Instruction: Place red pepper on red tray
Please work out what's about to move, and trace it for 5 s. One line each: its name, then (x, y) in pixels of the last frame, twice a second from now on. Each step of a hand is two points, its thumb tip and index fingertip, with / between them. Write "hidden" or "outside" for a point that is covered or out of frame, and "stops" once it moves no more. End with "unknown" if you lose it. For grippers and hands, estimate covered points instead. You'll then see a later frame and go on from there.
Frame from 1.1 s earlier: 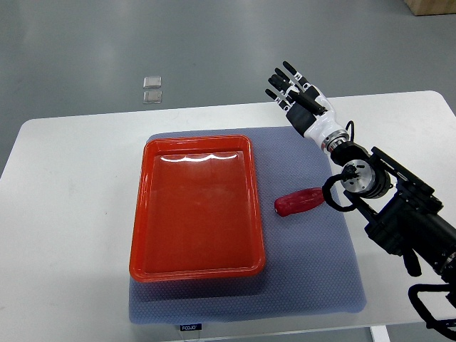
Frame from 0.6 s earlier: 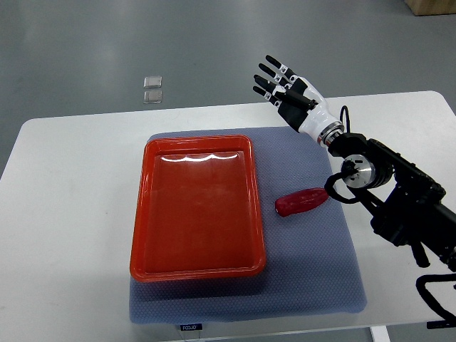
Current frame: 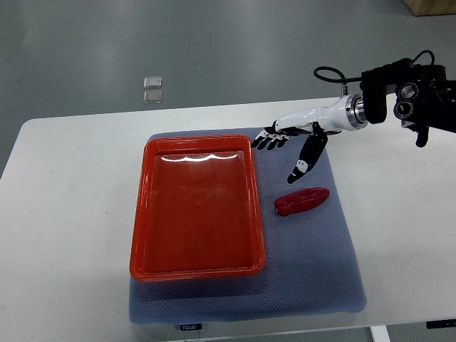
red pepper: (301, 202) (301, 202) (301, 202) (301, 202) (289, 198) (257, 189) (226, 180) (207, 181) (205, 191) (204, 189) (204, 186)
black and white robot hand: (290, 181)/(252, 146) (293, 200)/(253, 170) (301, 215)/(262, 186) (305, 216)/(273, 193) (294, 208)/(268, 192) (263, 199)/(240, 183) (233, 189)/(211, 175) (215, 190)/(194, 176) (212, 201)/(190, 182) (202, 181)/(179, 151) (220, 136)/(204, 98)

